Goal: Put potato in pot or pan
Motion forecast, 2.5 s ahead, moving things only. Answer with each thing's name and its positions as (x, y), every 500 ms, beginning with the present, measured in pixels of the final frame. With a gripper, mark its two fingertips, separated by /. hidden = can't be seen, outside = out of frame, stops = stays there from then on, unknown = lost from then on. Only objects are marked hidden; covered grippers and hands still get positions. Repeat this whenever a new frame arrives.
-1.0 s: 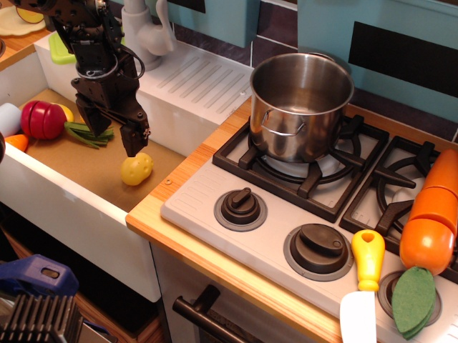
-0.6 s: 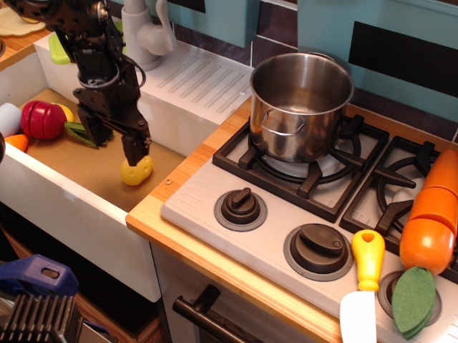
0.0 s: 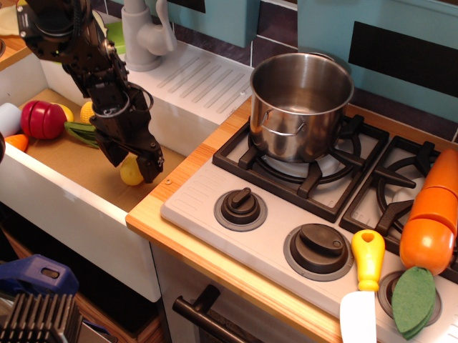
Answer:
yellow toy potato: (137, 169) (140, 160) (138, 104) (183, 63) (242, 39) (269, 40)
black robot gripper: (116, 165)/(149, 182) (127, 160)/(153, 173) (123, 104)/(153, 118) (164, 64)/(200, 79) (219, 41)/(260, 57) (244, 46)/(290, 57)

